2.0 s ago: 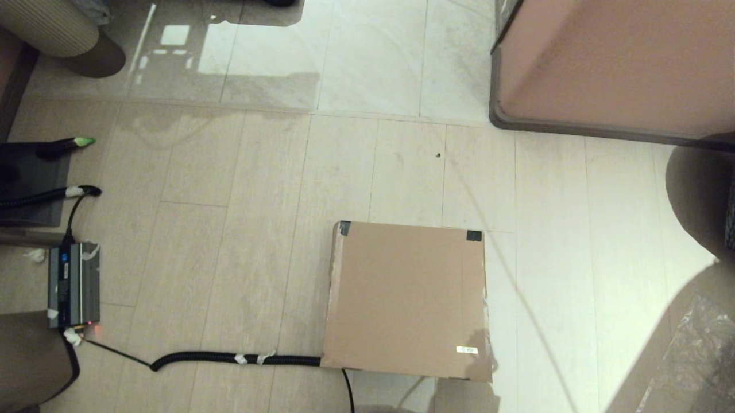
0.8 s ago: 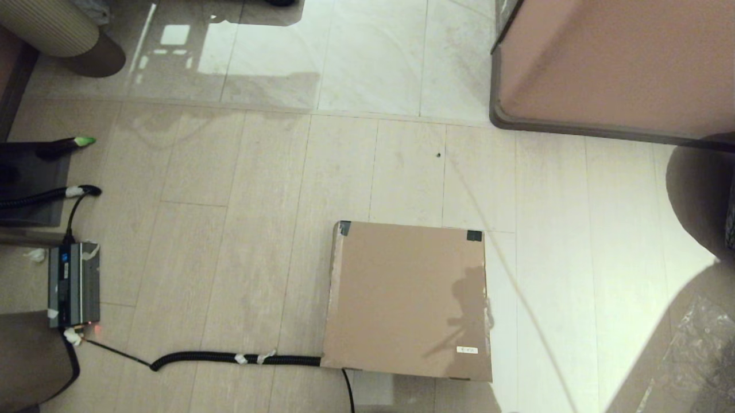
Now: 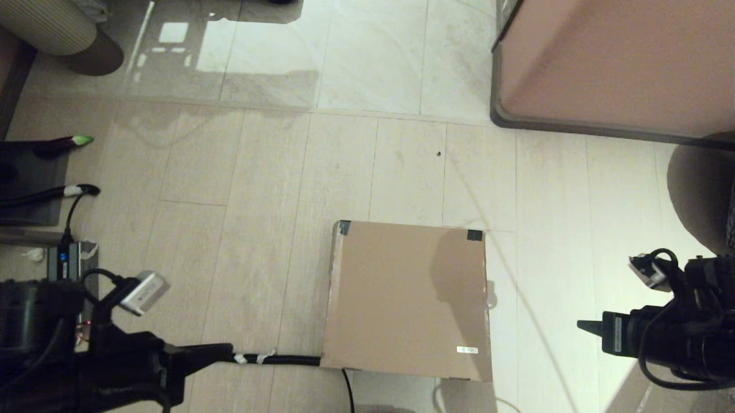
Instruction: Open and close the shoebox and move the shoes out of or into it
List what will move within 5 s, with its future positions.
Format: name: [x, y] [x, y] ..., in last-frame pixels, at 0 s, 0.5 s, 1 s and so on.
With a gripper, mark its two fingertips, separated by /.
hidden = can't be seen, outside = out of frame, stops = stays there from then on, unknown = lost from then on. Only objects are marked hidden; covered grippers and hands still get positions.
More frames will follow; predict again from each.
robot's left gripper: [222, 353]/[223, 353] [262, 351]/[263, 352] [290, 334]/[291, 335] [302, 321]/[304, 321] [315, 313]/[316, 314] [321, 316]/[323, 317] [327, 327]/[329, 327] [326, 330]/[327, 330] [321, 324]/[323, 324] [319, 313]/[321, 313] [314, 297]/[315, 297]
robot's right gripper: [578, 320]/[579, 321] [556, 335]/[558, 336] [532, 328]/[533, 328] [508, 328]/[509, 328] [492, 325]/[494, 325] [486, 323]/[487, 323] [481, 330]/[482, 330] [478, 336]/[479, 336] [486, 338]/[487, 338] [492, 355]/[493, 355] [500, 363]/[501, 364]

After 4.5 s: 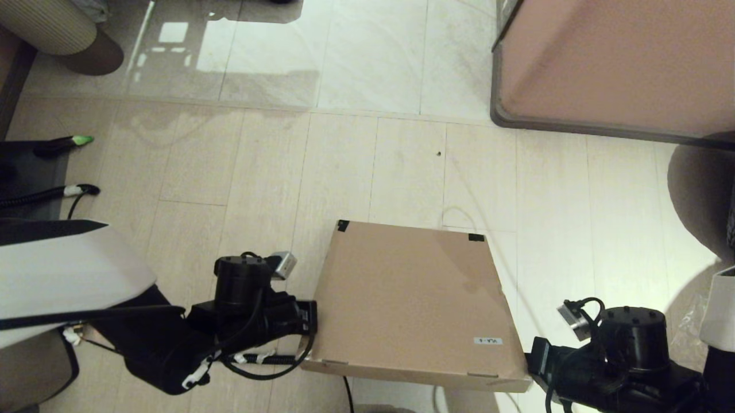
brown cardboard shoebox with hinged lid: [415, 309] [416, 307] [417, 305] [418, 302] [412, 289] [411, 257] [408, 226] [402, 244] stops
robot's left gripper: [319, 313]/[320, 313] [313, 296]/[315, 296] [305, 269]/[306, 269] [285, 261]/[287, 261] [276, 263]/[277, 263] [275, 267]/[276, 267] [257, 277]/[259, 277] [148, 306]/[149, 305] [107, 353]/[109, 353] [88, 370]/[90, 370] [82, 360]/[85, 360]
robot's right gripper: [493, 356]/[494, 357] [500, 363]/[501, 364] [507, 371]/[508, 372] [507, 353]/[507, 354] [501, 291]/[502, 292] [514, 209]/[515, 210] [502, 193]/[502, 194] [479, 322]/[481, 322] [449, 344]/[451, 343] [430, 335]/[432, 334] [414, 332]/[427, 328]

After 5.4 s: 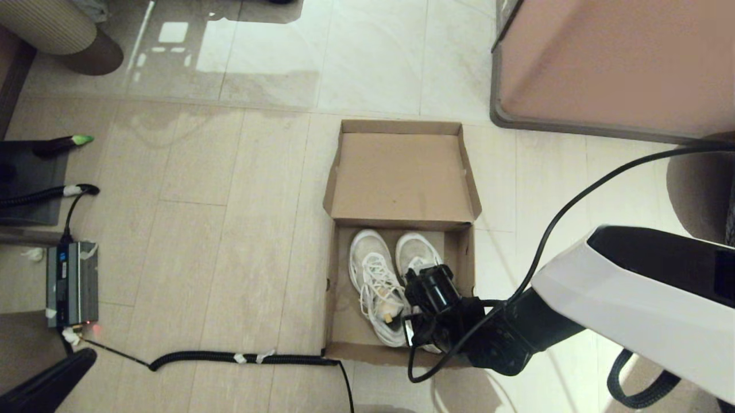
white sneaker with yellow accent: [379, 287] [379, 287] [379, 287] [380, 287] [386, 288] [392, 289] [395, 288] [391, 275] [396, 233] [446, 181] [526, 181]
white sneaker with yellow accent: [425, 291] [425, 291] [426, 293] [426, 294] [432, 294] [439, 295] [446, 296] [451, 285] [460, 250] [504, 203] [585, 205]
robot's left gripper: [85, 354]/[87, 354] [80, 332]/[82, 332] [85, 275]/[87, 276] [90, 249]/[93, 249] [88, 230]/[91, 230] [88, 224]/[91, 225] [100, 236]/[103, 236] [106, 238]/[108, 238] [110, 239]/[113, 239] [116, 245]/[118, 246] [128, 237]/[130, 237]
robot's right gripper: [404, 321]/[434, 314] [399, 311]/[437, 304] [400, 311]/[440, 305] [399, 314]/[438, 307] [412, 313]/[433, 310] [424, 314]/[435, 312] [427, 308]/[438, 306] [426, 303]/[438, 301] [436, 268]/[449, 267] [476, 214]/[489, 216] [555, 209]/[567, 212]

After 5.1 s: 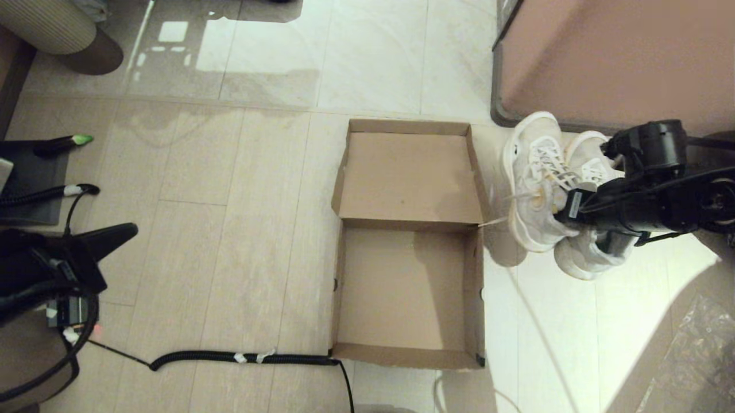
white sneaker with yellow accent: [537, 181] [570, 197] [542, 212] stops
white sneaker with yellow accent: [596, 205] [616, 221] [588, 235] stops
robot's left gripper: [130, 235]/[132, 236] [135, 238]/[137, 238] [136, 286]/[138, 286] [95, 358]/[98, 358] outside outside outside stops
robot's right gripper: [566, 210]/[578, 213] [594, 225]/[605, 228] [568, 239]/[598, 250] [577, 226]/[620, 241] [587, 208]/[637, 225] [592, 202]/[645, 219] [598, 207]/[651, 225] [592, 221]/[640, 243] [581, 220]/[626, 243] [585, 233]/[627, 258] [578, 234]/[621, 256]

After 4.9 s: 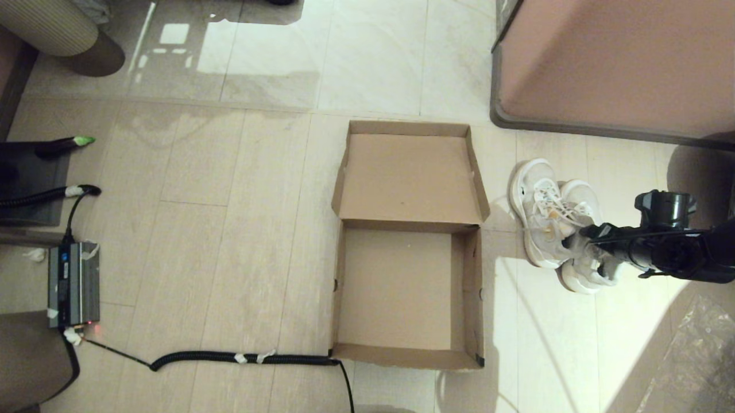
white sneaker with yellow accent: [542, 212] [541, 213] [542, 214] [542, 214] [542, 218] [542, 221] [542, 231] [541, 247] [561, 238] [534, 265] [474, 283]
white sneaker with yellow accent: [587, 236] [584, 239] [582, 240] [581, 241] [582, 242] [582, 243] [586, 254] [592, 273] [625, 276] [604, 299] [538, 305]
robot's right gripper: [582, 230]/[623, 253] [569, 236]/[614, 255] [573, 229]/[619, 248] [561, 229]/[599, 254] [558, 239]/[593, 264] [564, 249]/[589, 265] [570, 266]/[582, 273] [580, 272]/[591, 278] [609, 262]/[622, 269] [592, 297]/[604, 301] [527, 343]/[540, 341]

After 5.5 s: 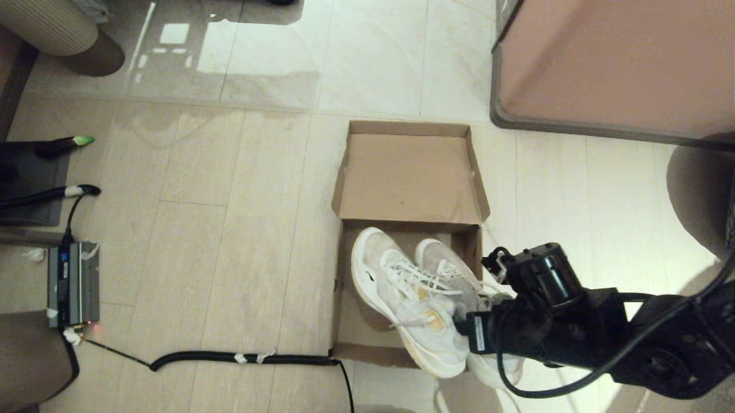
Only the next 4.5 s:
white sneaker with yellow accent: [409, 302] [386, 293] [385, 291] stops
white sneaker with yellow accent: [467, 312] [442, 307] [436, 304] [432, 300] stops
robot's left gripper: outside outside outside outside outside outside [127, 272]/[129, 272] [258, 227]/[260, 226] [313, 219]/[314, 218] [326, 206]/[327, 205]
robot's right gripper: [456, 325]/[467, 324] [426, 319]/[437, 319] [419, 315]/[430, 316] [412, 302]/[436, 305] [408, 288]/[446, 294] [470, 258]/[494, 264] [547, 232]/[548, 233] [510, 223]/[511, 224] [491, 208]/[492, 209] [480, 215]/[481, 216]

